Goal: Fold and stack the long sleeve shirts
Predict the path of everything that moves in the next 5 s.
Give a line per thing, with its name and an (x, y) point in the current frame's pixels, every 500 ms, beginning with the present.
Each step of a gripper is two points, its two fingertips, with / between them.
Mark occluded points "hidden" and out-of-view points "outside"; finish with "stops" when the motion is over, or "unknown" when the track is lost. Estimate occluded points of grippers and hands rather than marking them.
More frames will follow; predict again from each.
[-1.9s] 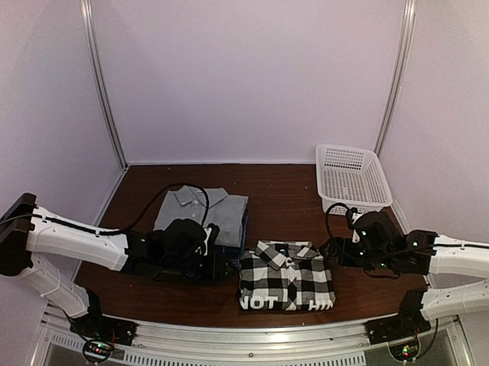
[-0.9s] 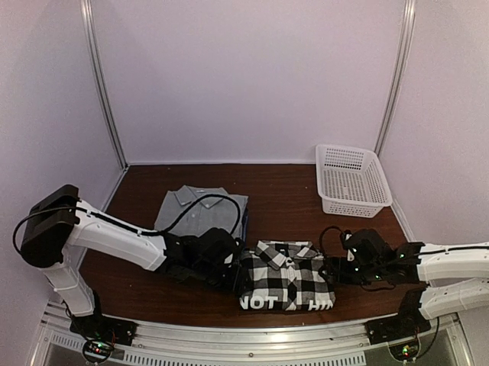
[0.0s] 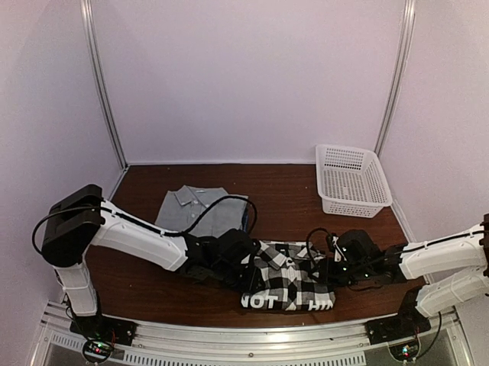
black and white plaid shirt: (287, 276) (291, 275) (296, 274) (298, 249) (258, 206) (208, 201) (196, 206) (195, 209) (195, 210) stops
robot's left gripper: (254, 286)/(264, 287) (260, 286)/(262, 287) (268, 279)/(270, 280) (272, 254)/(274, 254) (229, 205)/(231, 205) (176, 192)/(178, 191) (168, 201)/(170, 201) (161, 218)/(170, 216) (148, 200)/(155, 198) (150, 225)/(155, 223) (148, 207)/(158, 204)
robot's right gripper: (308, 275)/(317, 277) (310, 278)/(311, 278) (317, 272)/(318, 272) (317, 245)/(318, 245) (279, 200)/(280, 201) (225, 192)/(226, 193) (220, 201)/(222, 201) (231, 212)/(241, 215) (224, 206)/(234, 206) (222, 233)/(230, 233) (228, 231)/(244, 230)

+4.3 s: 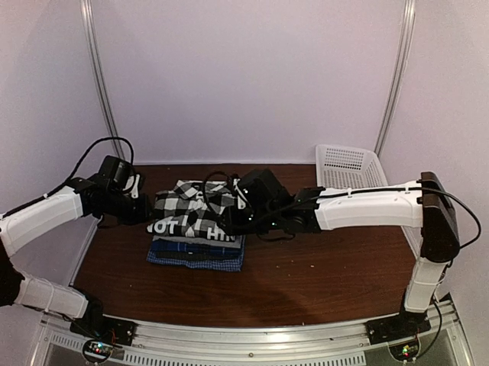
black and white plaid shirt: (194, 211) (195, 213) (195, 213) (195, 213) (195, 213) (195, 213) (192, 213) (171, 209) (139, 204) (127, 201) (126, 202)
grey collared shirt: (202, 218) (202, 218) (202, 218) (202, 218) (202, 218) (202, 218) (198, 217) (175, 213) (144, 208) (131, 205) (130, 206)
stack of folded blue shirts: (199, 236) (199, 236) (199, 236) (199, 236) (199, 236) (199, 236) (196, 236) (176, 232) (146, 226) (134, 223) (133, 223)
robot's left gripper: (151, 217)/(157, 215) (147, 217)/(154, 215) (179, 206)/(197, 205) (239, 235)/(262, 240) (271, 244)/(296, 250) (259, 245)/(283, 250) (252, 241)/(275, 245) (217, 234)/(240, 236) (185, 227)/(207, 228) (173, 223)/(195, 223) (169, 223)/(191, 223)
robot's right gripper: (218, 223)/(227, 222) (225, 237)/(235, 237) (250, 202)/(275, 204) (290, 188)/(319, 195) (305, 185)/(334, 194) (310, 189)/(338, 197) (310, 192)/(339, 200) (309, 196)/(338, 204) (303, 201)/(333, 208) (300, 204)/(330, 210) (299, 205)/(329, 211)

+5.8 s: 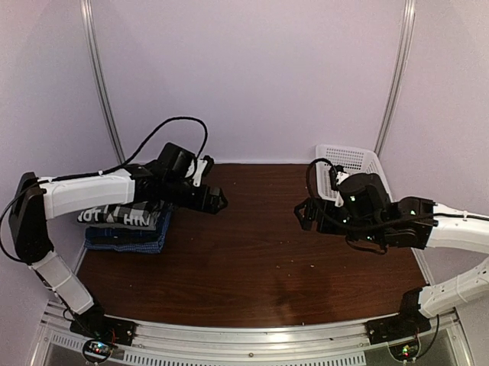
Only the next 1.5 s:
robot's left gripper: (202, 200)/(226, 204) (192, 176)/(215, 179) (184, 186)/(207, 188) (184, 186)/(207, 189)
robot's right gripper: (296, 209)/(326, 214) (300, 204)/(329, 210) (310, 195)/(337, 202) (311, 194)/(339, 201)

